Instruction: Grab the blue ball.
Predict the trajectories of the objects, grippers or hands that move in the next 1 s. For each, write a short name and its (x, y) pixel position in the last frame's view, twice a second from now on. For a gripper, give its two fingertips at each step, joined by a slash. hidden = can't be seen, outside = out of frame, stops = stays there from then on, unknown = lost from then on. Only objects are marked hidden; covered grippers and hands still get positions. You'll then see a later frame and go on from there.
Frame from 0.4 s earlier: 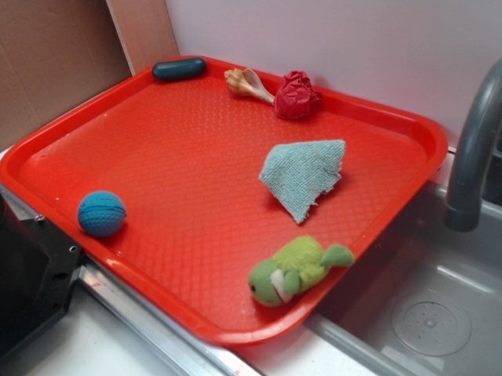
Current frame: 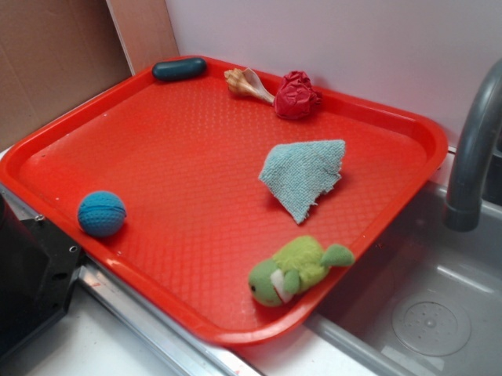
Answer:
robot's right gripper: outside/(29, 1) (42, 118)/(78, 141) (84, 211)/(111, 239)

